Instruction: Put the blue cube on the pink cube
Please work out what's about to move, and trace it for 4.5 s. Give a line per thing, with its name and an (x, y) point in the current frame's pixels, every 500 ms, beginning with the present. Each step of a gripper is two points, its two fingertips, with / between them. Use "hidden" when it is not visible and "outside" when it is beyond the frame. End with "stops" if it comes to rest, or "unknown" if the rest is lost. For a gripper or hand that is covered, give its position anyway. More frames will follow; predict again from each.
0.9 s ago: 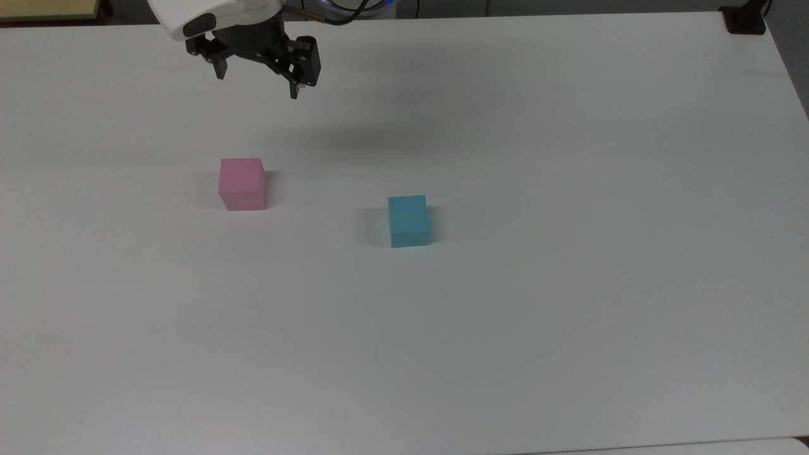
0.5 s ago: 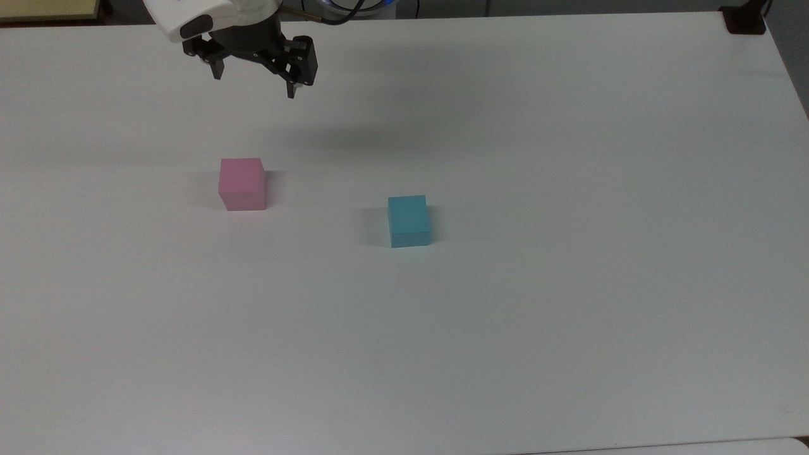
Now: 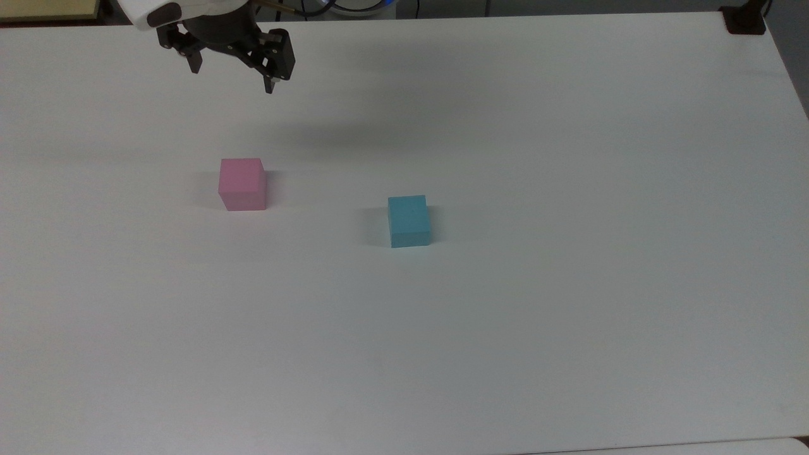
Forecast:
blue cube: (408, 221) (408, 221) (408, 221) (408, 221) (382, 200) (269, 153) (237, 156) (231, 168) stops
gripper: (202, 69)/(267, 87) (280, 111)/(344, 113) (381, 187)/(440, 186) (387, 223)/(439, 222) (374, 207)/(409, 207) (239, 139)/(277, 142) (220, 156)/(255, 157) (211, 167)/(245, 169) (206, 155)/(263, 164) (231, 47)/(296, 58)

